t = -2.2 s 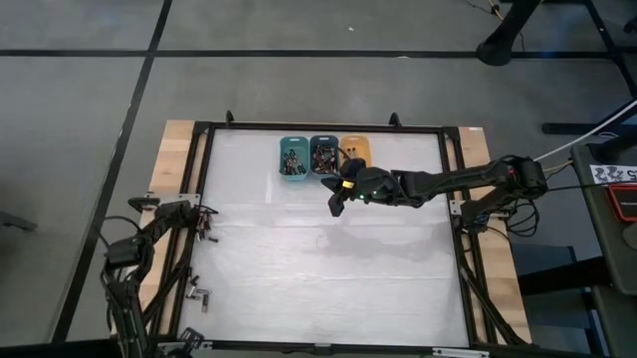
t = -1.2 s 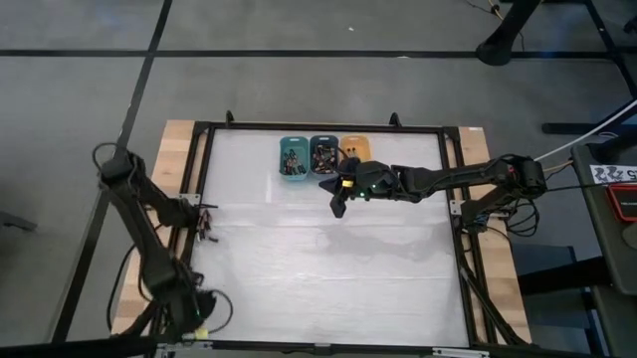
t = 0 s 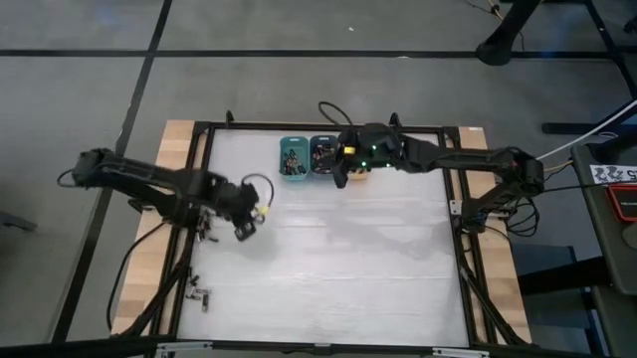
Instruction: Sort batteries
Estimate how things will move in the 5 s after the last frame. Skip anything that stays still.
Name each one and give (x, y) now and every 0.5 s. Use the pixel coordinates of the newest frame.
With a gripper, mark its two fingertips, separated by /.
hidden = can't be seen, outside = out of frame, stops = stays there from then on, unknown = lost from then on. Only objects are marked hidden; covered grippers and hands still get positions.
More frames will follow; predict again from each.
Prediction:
robot's left gripper: (253, 221)/(253, 221) (257, 205)/(257, 205) (268, 160)/(273, 163) (254, 147)/(262, 151) (254, 153)/(261, 158) (258, 149)/(265, 154) (268, 133)/(274, 140) (270, 131)/(276, 136) (269, 131)/(277, 132) (263, 151)/(269, 156) (227, 211)/(230, 220)
robot's right gripper: (317, 162)/(317, 162) (324, 156)/(324, 156) (327, 150)/(327, 150) (341, 127)/(341, 127) (356, 139)/(356, 139) (350, 144)/(350, 144) (341, 129)/(341, 129) stops

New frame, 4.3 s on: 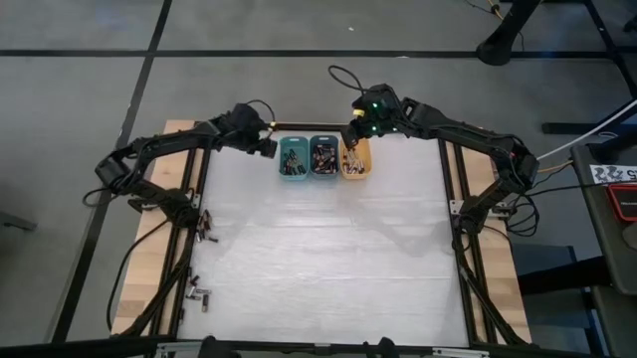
robot's left gripper: (268, 147)/(275, 149) (237, 192)/(241, 200) (223, 226)/(223, 236) (214, 241)/(214, 252) (213, 242)/(212, 252) (216, 236)/(215, 244) (223, 226)/(222, 234) (222, 227)/(222, 235) (211, 232)/(211, 240) (213, 236)/(213, 237) (233, 224)/(233, 226)

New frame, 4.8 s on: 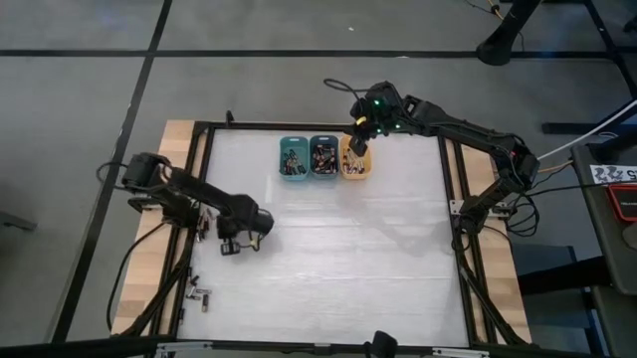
robot's left gripper: (222, 231)/(222, 231) (265, 202)/(265, 202) (286, 157)/(287, 157) (287, 158)/(290, 159) (287, 145)/(294, 148) (237, 185)/(241, 191) (213, 204)/(219, 213) (209, 205)/(218, 218) (207, 206)/(214, 220) (203, 210)/(210, 224) (207, 213)/(215, 226)

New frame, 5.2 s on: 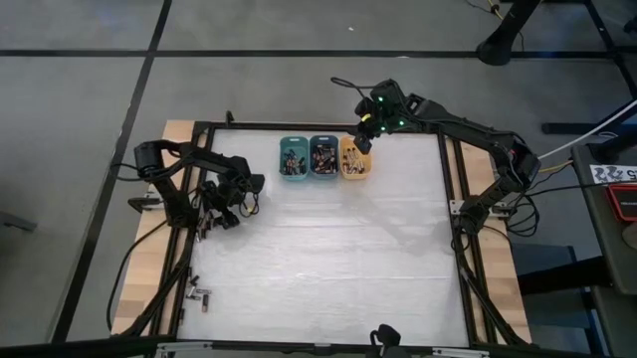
black and copper battery: (207, 215) (207, 215) hidden hidden hidden hidden hidden hidden (295, 157) stops
robot's left gripper: (207, 213)/(215, 226) (208, 211)/(216, 224) (210, 210)/(216, 224) (211, 213)/(216, 224) (215, 212)/(219, 221) (258, 189)/(263, 198) (291, 156)/(298, 162) (290, 142)/(300, 155) (269, 156)/(276, 172) (244, 181)/(248, 199) (224, 203)/(229, 222)

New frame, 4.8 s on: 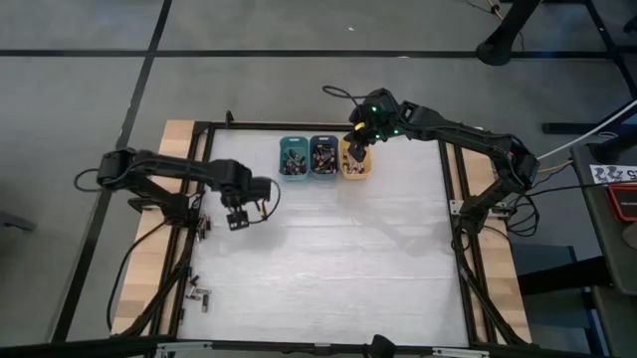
robot's left gripper: (234, 195)/(238, 214) (215, 213)/(219, 231) (225, 215)/(226, 233) (213, 214)/(213, 233) (209, 216)/(209, 234) (209, 215)/(210, 233) (209, 215)/(210, 233) (209, 216)/(210, 234) (206, 218)/(208, 235) stops

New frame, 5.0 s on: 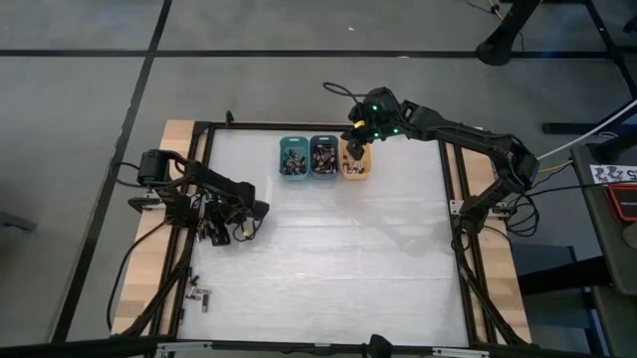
robot's left gripper: (206, 221)/(207, 233) (209, 220)/(211, 232) (228, 206)/(231, 219) (285, 159)/(292, 170) (325, 142)/(331, 151) (321, 140)/(327, 151) (318, 136)/(327, 151) (298, 144)/(303, 163) (246, 193)/(250, 212) (213, 220)/(217, 239) (212, 222)/(215, 241)
robot's right gripper: (342, 137)/(342, 137) (342, 137)/(342, 137) (343, 135)/(343, 135) (349, 126)/(349, 126) (354, 119)/(354, 119) stops

